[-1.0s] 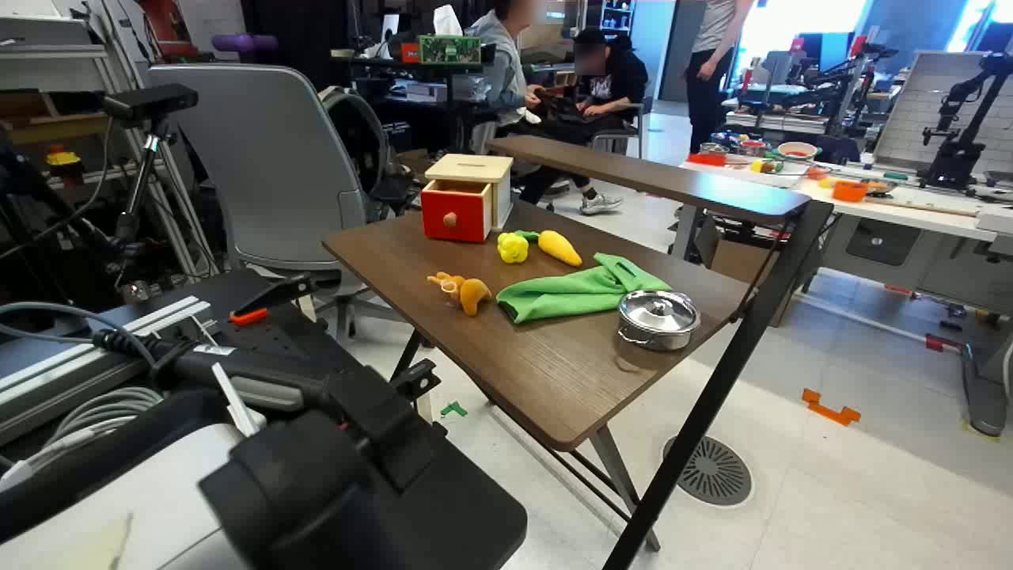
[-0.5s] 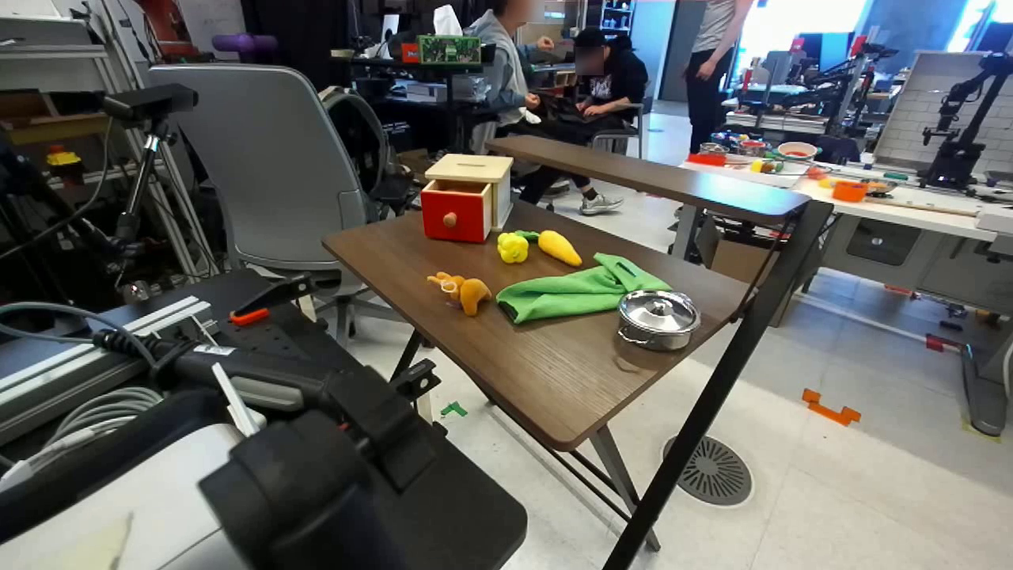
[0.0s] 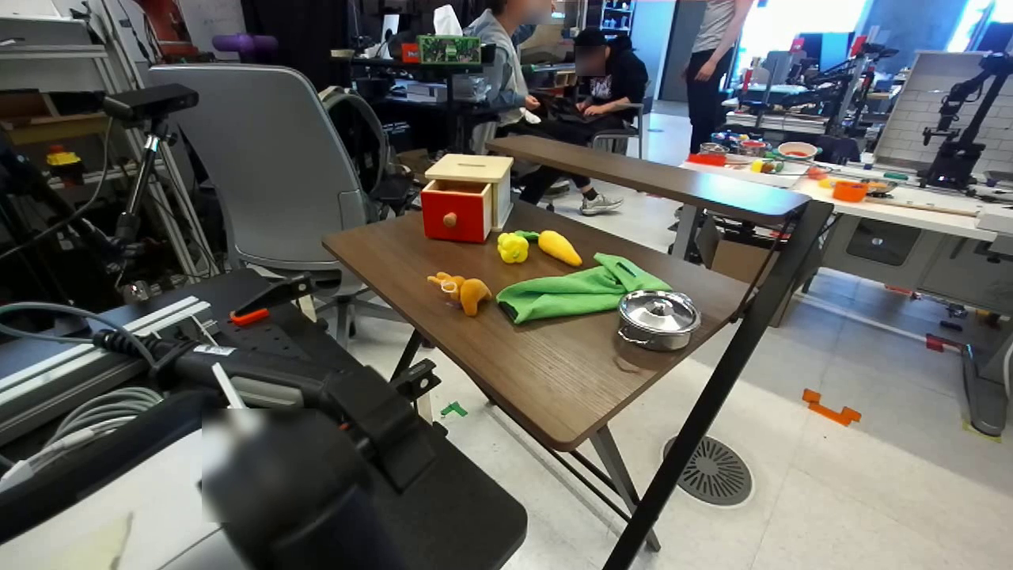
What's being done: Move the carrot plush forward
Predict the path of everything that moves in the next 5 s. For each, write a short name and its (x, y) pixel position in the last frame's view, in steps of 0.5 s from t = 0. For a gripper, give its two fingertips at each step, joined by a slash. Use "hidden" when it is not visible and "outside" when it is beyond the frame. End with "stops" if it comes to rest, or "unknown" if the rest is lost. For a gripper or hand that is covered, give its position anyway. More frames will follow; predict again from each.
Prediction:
orange carrot plush: (554, 247) (554, 247) (554, 247) (554, 247) (554, 247) (561, 247) (570, 247) (573, 235) (556, 213) (511, 175) (461, 176)
gripper: outside (603, 121)/(549, 102) (593, 216)/(571, 190) (580, 225)/(567, 200) (572, 234)/(561, 208) (559, 251)/(549, 227) (555, 260)/(551, 250) (566, 255)/(564, 252) (549, 222)/(547, 219) (498, 186)/(496, 184) (447, 188)/(444, 186)

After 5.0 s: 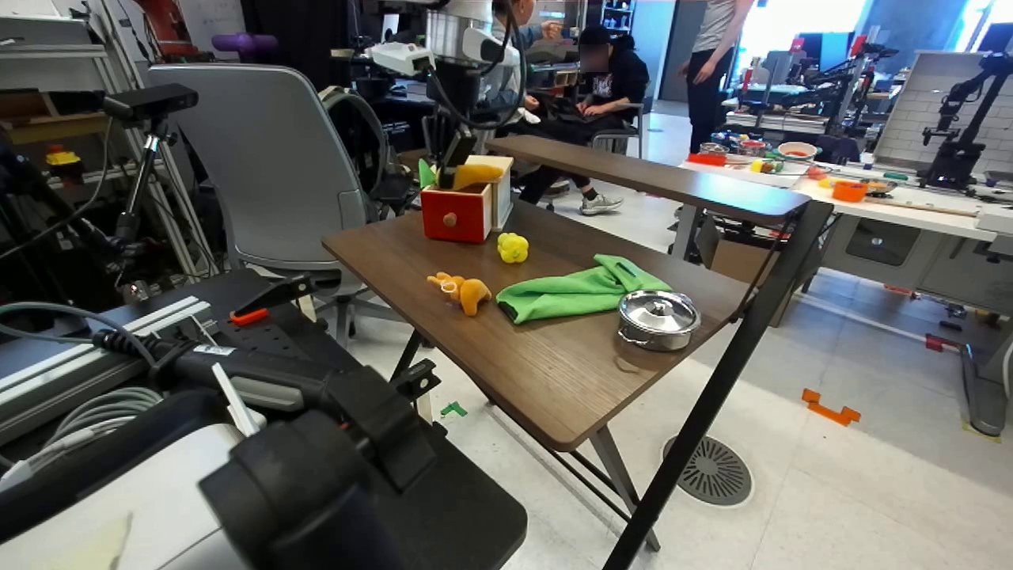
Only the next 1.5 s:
orange carrot plush: (461, 176) (432, 211) (421, 243) (416, 263)
gripper: (447, 188)/(444, 186) (415, 225)/(412, 223) (404, 256)/(401, 254) (406, 276)/(394, 268)

